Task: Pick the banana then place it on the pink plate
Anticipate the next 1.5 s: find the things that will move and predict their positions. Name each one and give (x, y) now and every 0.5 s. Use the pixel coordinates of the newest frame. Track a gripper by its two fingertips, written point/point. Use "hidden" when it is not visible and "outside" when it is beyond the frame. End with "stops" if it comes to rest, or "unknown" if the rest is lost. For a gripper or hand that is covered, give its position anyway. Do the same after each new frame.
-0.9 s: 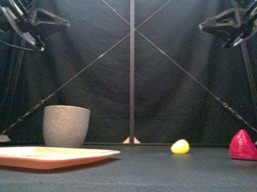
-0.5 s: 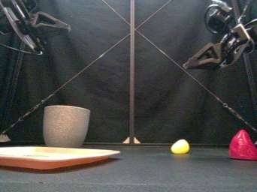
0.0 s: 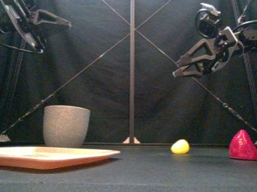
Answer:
left gripper: (71, 24)/(70, 26) (71, 25)/(71, 27) (72, 29)/(72, 31) (73, 33)/(72, 35)
right gripper: (177, 64)/(174, 75) (188, 82)/(183, 92) (194, 111)/(182, 110) (190, 132)/(176, 126)

